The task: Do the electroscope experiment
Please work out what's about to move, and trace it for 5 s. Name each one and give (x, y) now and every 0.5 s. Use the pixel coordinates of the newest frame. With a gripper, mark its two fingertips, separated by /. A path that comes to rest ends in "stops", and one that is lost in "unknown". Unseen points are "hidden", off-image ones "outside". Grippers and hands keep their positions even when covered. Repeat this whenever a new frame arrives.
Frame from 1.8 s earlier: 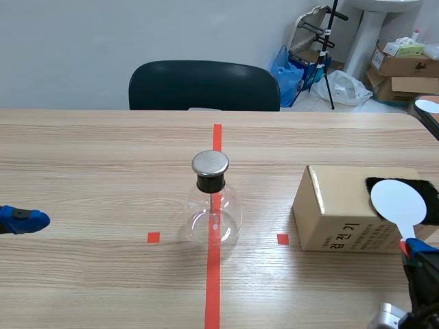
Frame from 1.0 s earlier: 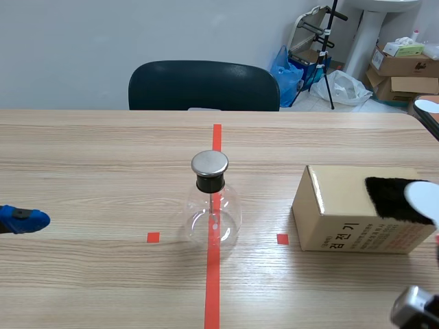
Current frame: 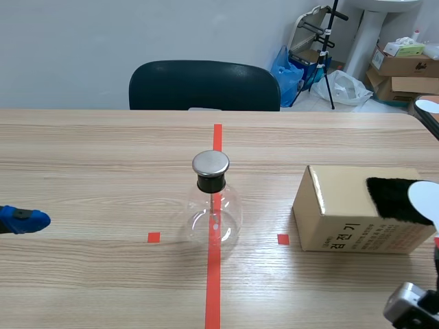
white round paddle: (437, 206) (424, 207) (418, 209) (433, 212) (431, 214) (434, 213) (416, 215) (433, 215) (429, 213) (420, 211) (420, 212)
robot's left gripper: (45, 226)/outside (46, 226)/outside (46, 226)/outside (46, 226)/outside (46, 226)/outside (46, 226)/outside (46, 227)/outside (46, 227)/outside (55, 241)/outside (55, 241)/outside (59, 250)/outside
robot's right gripper: outside (427, 255)/(428, 254) (414, 250)/(414, 249) (402, 257)/(403, 257) (414, 258)/(415, 258) (434, 260)/(435, 259) outside (412, 258)/(413, 257) (417, 259)/(418, 258) (430, 257)/(431, 256) (429, 259)/(429, 258)

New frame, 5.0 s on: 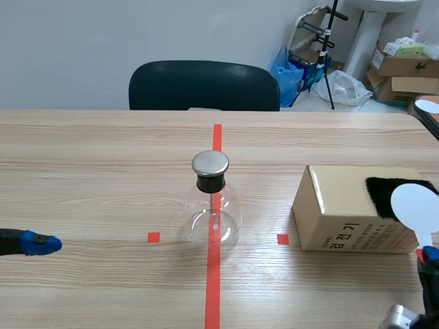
white round paddle: (420, 212) (420, 182) (385, 137) (346, 128) (305, 129) (285, 137) (284, 145) stops
robot's left gripper: (59, 250)/outside (57, 246)/outside (117, 251)/(117, 251) (146, 230)/(146, 230) (168, 231)/(168, 231) (176, 213)/(176, 213) (165, 219)/(165, 219) stops
robot's right gripper: (429, 259)/(429, 258) (434, 215)/(435, 214) (399, 162)/(400, 161) (346, 170)/(346, 169) (310, 163)/(311, 162) (289, 173)/(289, 172) (290, 179)/(290, 178) stops

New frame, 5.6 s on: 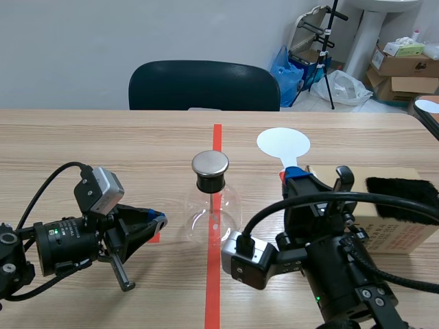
white round paddle: (285, 146) (285, 146) (285, 146) (285, 146) (244, 156) (219, 163) (214, 165) (211, 166) (235, 157) (303, 145) (336, 145)
robot's right gripper: (290, 179)/(290, 178) (290, 179)/(290, 178) (290, 179)/(290, 178) (290, 179)/(290, 178) (255, 189)/(255, 188) (230, 201)/(230, 200) (230, 201)/(230, 200) (230, 201)/(230, 200) (251, 191)/(251, 190) (307, 177)/(307, 176) (333, 176)/(333, 175)

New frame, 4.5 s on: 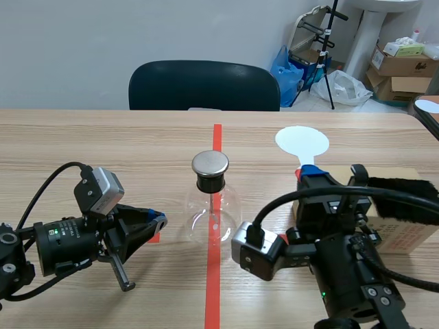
white round paddle: (303, 145) (336, 145) (298, 147) (255, 152) (212, 166) (211, 167) (211, 166) (217, 164) (260, 153) (316, 145) (336, 145)
robot's right gripper: (307, 177)/(307, 176) (333, 176)/(333, 175) (324, 176)/(324, 175) (266, 185)/(266, 184) (230, 201)/(230, 200) (230, 201)/(230, 200) (230, 201)/(230, 200) (230, 201)/(230, 200) (267, 185)/(267, 184) (321, 176)/(322, 175) (333, 176)/(334, 175)

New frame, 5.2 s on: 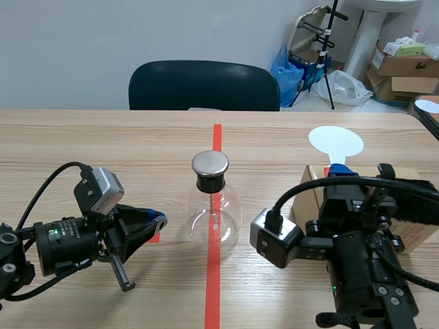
white round paddle: (336, 145) (336, 145) (336, 145) (336, 145) (336, 145) (336, 145) (336, 145) (336, 145) (317, 145) (276, 151) (228, 160)
robot's right gripper: (333, 176)/(334, 175) (333, 176)/(334, 175) (333, 176)/(334, 175) (333, 176)/(334, 175) (333, 176)/(334, 175) (333, 176)/(334, 175) (333, 176)/(334, 175) (333, 176)/(334, 175) (324, 176)/(324, 175) (274, 183)/(275, 182) (243, 194)/(244, 193)

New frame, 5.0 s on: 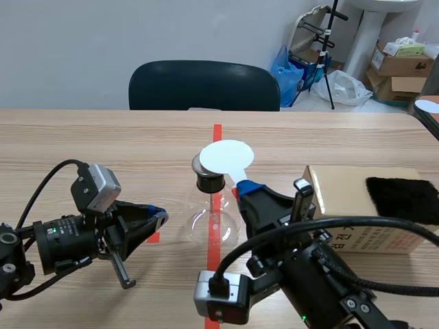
white round paddle: (228, 160) (215, 164) (215, 164) (215, 164) (215, 164) (215, 164) (215, 164) (215, 164) (217, 164) (238, 158) (289, 146)
robot's right gripper: (243, 194)/(244, 193) (233, 199)/(233, 198) (233, 199)/(233, 198) (233, 199)/(233, 198) (233, 199)/(233, 198) (233, 199)/(233, 198) (233, 199)/(233, 198) (233, 199)/(233, 198) (233, 199)/(233, 198) (251, 191)/(251, 190) (305, 177)/(306, 176)

